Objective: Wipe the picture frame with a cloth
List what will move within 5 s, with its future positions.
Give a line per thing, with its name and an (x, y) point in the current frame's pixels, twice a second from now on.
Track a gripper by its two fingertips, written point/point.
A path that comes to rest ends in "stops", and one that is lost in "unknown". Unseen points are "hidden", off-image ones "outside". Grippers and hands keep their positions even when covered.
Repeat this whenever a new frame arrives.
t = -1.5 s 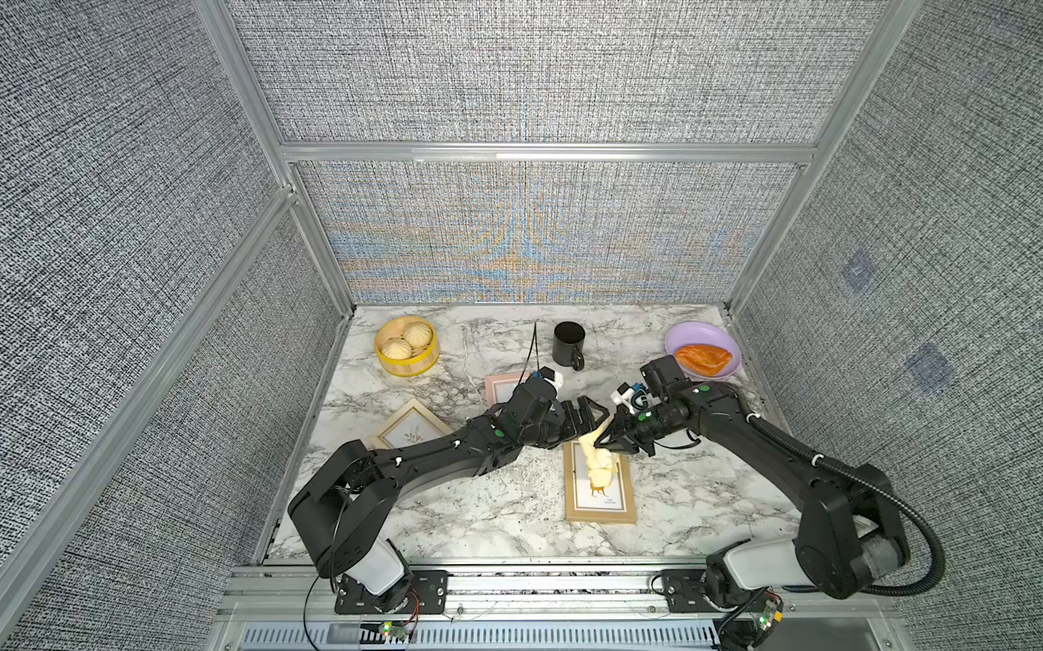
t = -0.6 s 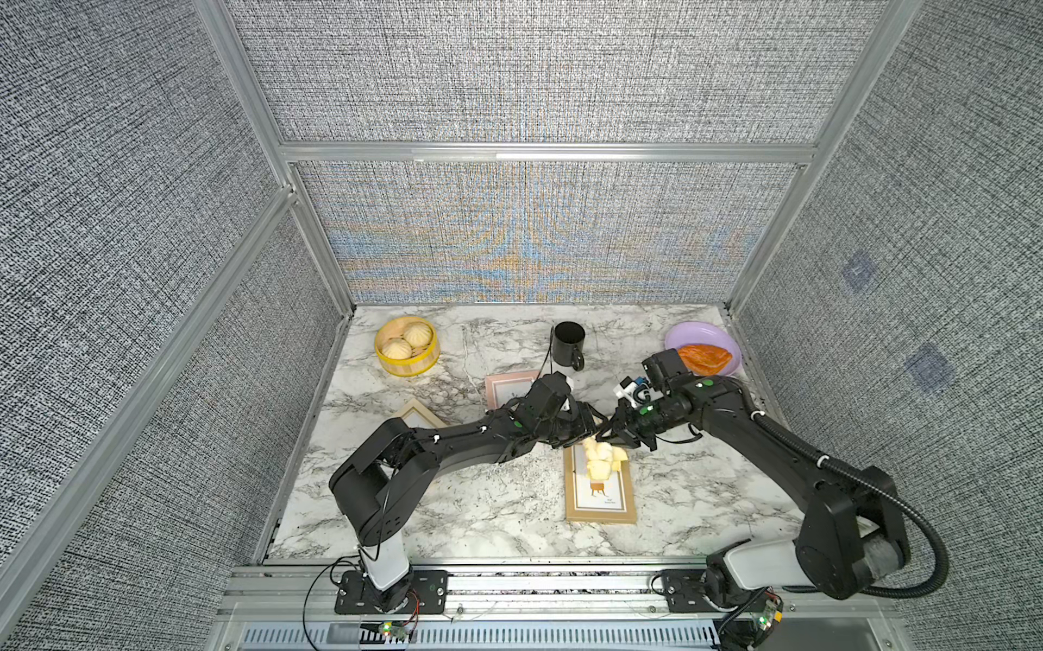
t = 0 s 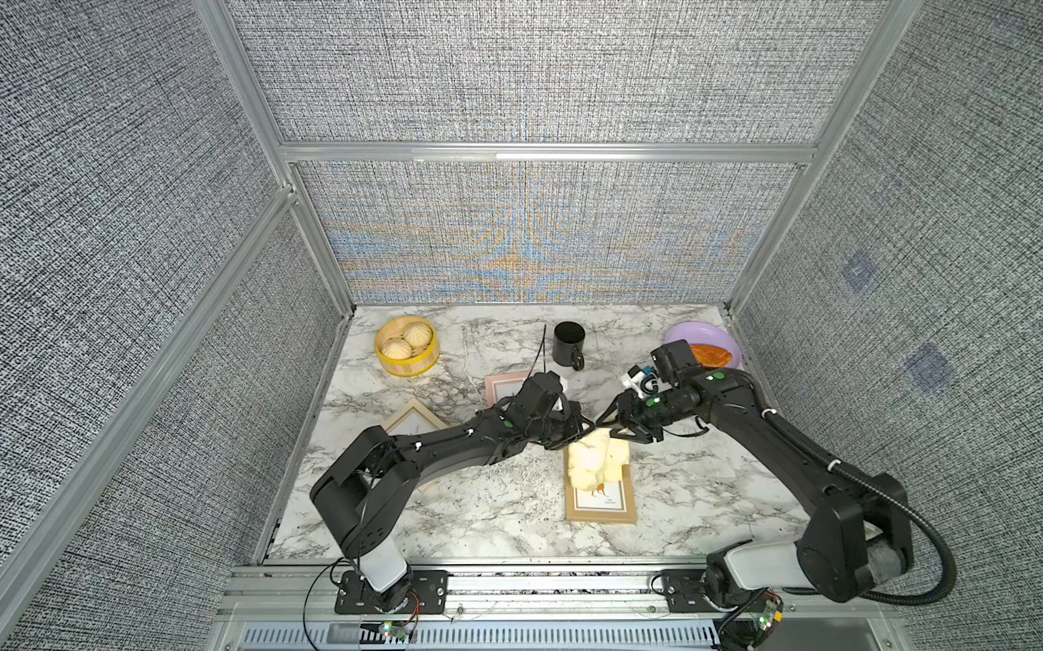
yellow cloth: (596, 459) (578, 449) (560, 439) (556, 441) (567, 454) (575, 452) (583, 451) (581, 451) (579, 452) (569, 464) (554, 482)
robot's left gripper: (593, 425)/(594, 425) (568, 401)/(569, 401) (565, 410)/(566, 410) (564, 410)/(566, 410) (587, 420)/(588, 420) (599, 427)/(600, 427) (617, 433)/(617, 433) (584, 428)/(585, 429) (621, 434)/(622, 434) (583, 430)/(584, 430) (573, 464)/(574, 465)
robot's right gripper: (596, 423)/(609, 432) (610, 434)/(628, 444) (591, 422)/(609, 432) (611, 454)/(634, 462) (612, 475)/(635, 482) (615, 482)/(624, 485) stops

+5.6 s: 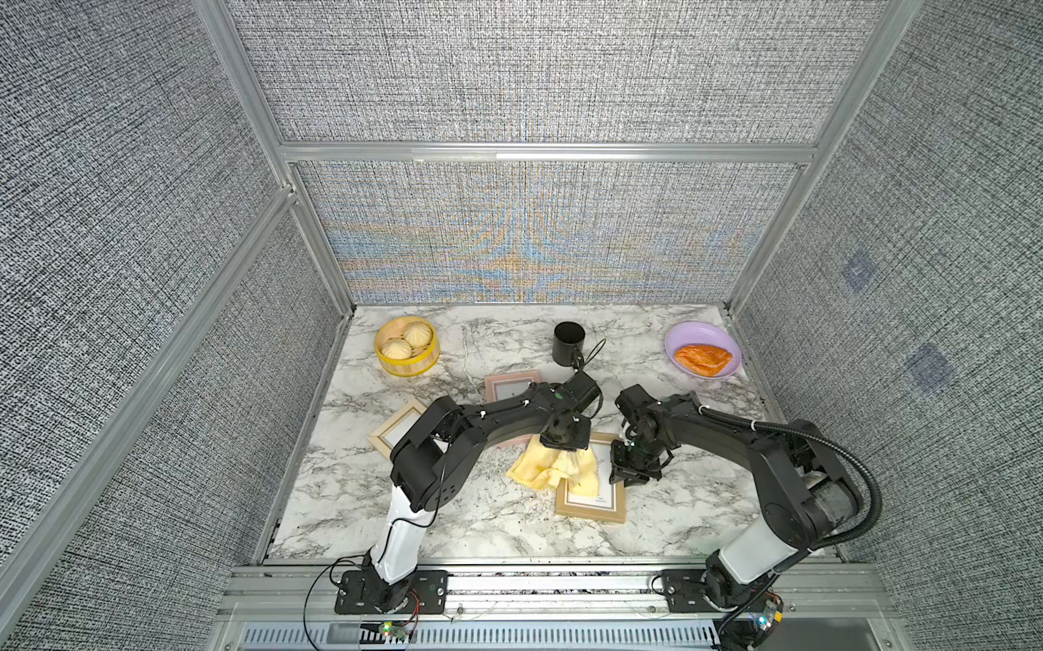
yellow cloth: (556, 465) (549, 488) (546, 514) (551, 465) (547, 479) (543, 492) (544, 487) (541, 518) (549, 524) (556, 528) (568, 535)
robot's left gripper: (573, 443)/(574, 443) (569, 471)/(570, 471) (567, 495)/(568, 495) (570, 447)/(571, 447) (559, 489)/(560, 489) (562, 488)/(563, 488) (563, 470)/(564, 470) (561, 503)/(562, 504) (572, 509)/(573, 509) (588, 510)/(589, 510) (580, 510)/(580, 510)

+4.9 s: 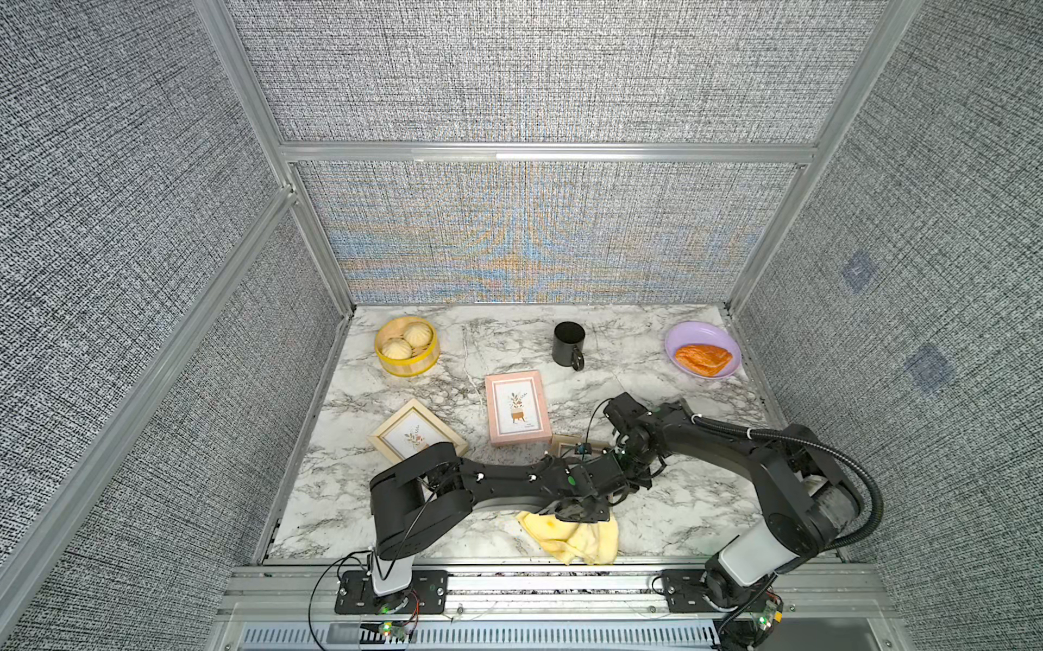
yellow cloth: (572, 537) (551, 529) (540, 525) (528, 520) (529, 513) (545, 500) (549, 509) (534, 502) (517, 488) (506, 487) (502, 488)
wooden picture frame: (580, 482) (579, 483) (578, 483) (577, 483) (579, 484) (582, 485) (582, 485) (603, 466) (631, 443) (641, 436) (644, 436)
robot's left gripper: (590, 513)/(590, 513) (569, 506)/(569, 506) (573, 509)/(574, 509) (526, 496)/(526, 496) (546, 484)/(547, 484) (566, 463)/(567, 463) (564, 494)/(565, 494) (556, 454)/(557, 454) (521, 451)/(522, 451) (513, 446)/(514, 445) (510, 443)/(511, 443)
robot's right gripper: (603, 493)/(611, 495) (603, 493)/(611, 495) (603, 493)/(611, 495) (599, 494)/(607, 496) (604, 490)/(612, 492) (606, 491)/(614, 493) (606, 491)/(614, 492) (621, 477)/(630, 478) (658, 443)/(667, 444) (651, 432)/(674, 433) (600, 425)/(623, 422)

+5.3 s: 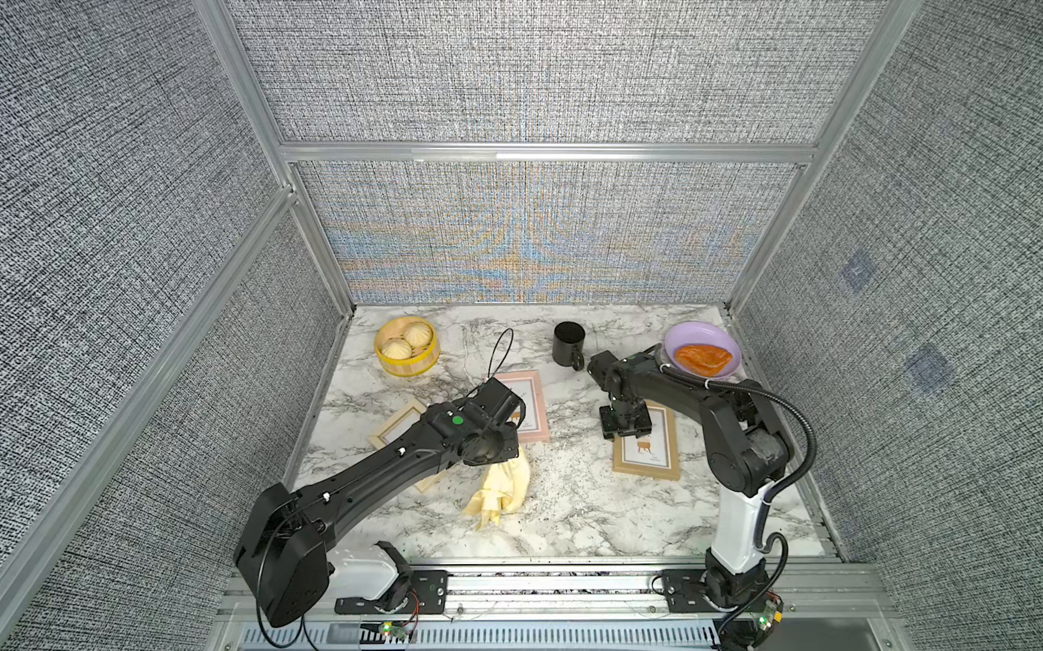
yellow cloth: (500, 488) (493, 491) (488, 490) (485, 488) (487, 481) (509, 454) (538, 430) (551, 427) (549, 436) (536, 441) (539, 440)
pink picture frame: (517, 407) (517, 407) (517, 407) (524, 414) (542, 438) (558, 462) stops
robot's left gripper: (505, 447)/(506, 447) (499, 449)/(499, 449) (493, 448)/(493, 448) (488, 450)/(489, 450) (488, 441)/(488, 441) (515, 418)/(516, 418) (549, 391)/(550, 391) (569, 390)/(570, 390) (563, 416)/(563, 417) (540, 417)/(541, 418) (555, 418)/(556, 418)
robot's right gripper: (612, 435)/(635, 432) (590, 425)/(616, 423) (533, 411)/(558, 410) (540, 415)/(549, 414) (575, 457)/(582, 456) (577, 485)/(595, 483) (574, 464)/(591, 465) stops

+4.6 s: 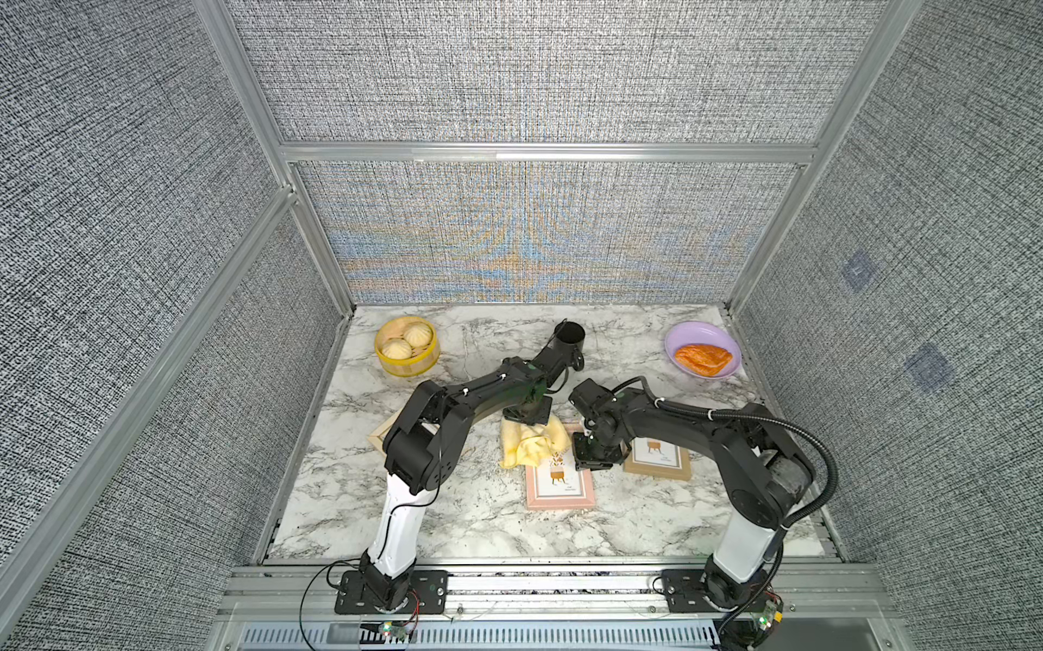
yellow cloth: (533, 441) (541, 439) (536, 443) (535, 446) (535, 448) (535, 453) (507, 457) (505, 463) (517, 467) stops
robot's left gripper: (529, 418)/(529, 418) (571, 419)/(572, 419) (562, 421)/(562, 421) (565, 424)/(565, 424) (572, 429)/(572, 429) (546, 430)/(547, 430) (508, 425)/(508, 425) (527, 433)/(527, 433) (541, 444)/(542, 444) (542, 439)/(543, 440) (542, 470)/(543, 470)

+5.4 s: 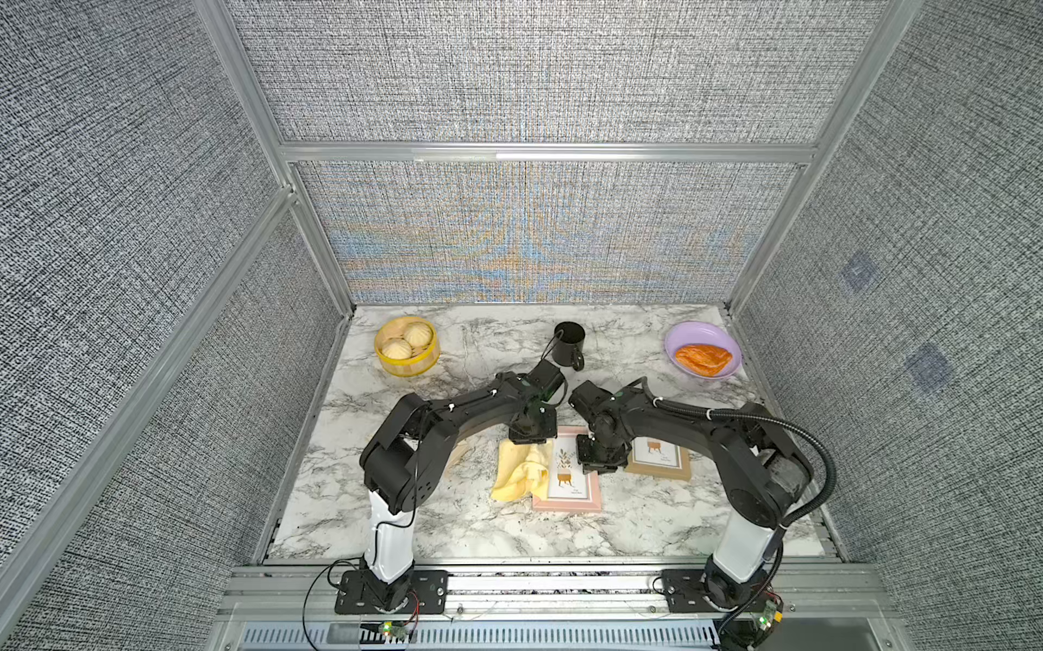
yellow cloth: (521, 469) (522, 477) (521, 486) (523, 477) (522, 494) (523, 480) (524, 467) (524, 483) (523, 506) (528, 510) (533, 514)
robot's left gripper: (542, 438)/(543, 438) (540, 444)/(540, 444) (540, 471)/(541, 471) (541, 440)/(542, 440) (539, 485)/(540, 485) (542, 477)/(542, 477) (539, 425)/(540, 425) (521, 497)/(522, 498) (527, 463)/(527, 463) (555, 459)/(555, 459) (538, 480)/(539, 480)
robot's right gripper: (585, 472)/(594, 473) (585, 473)/(595, 473) (585, 473)/(594, 473) (585, 473)/(594, 474) (585, 474)/(594, 474) (585, 474)/(594, 474) (585, 474)/(594, 474) (584, 475)/(593, 475) (578, 475)/(588, 476) (581, 457)/(604, 460) (571, 446)/(590, 447)

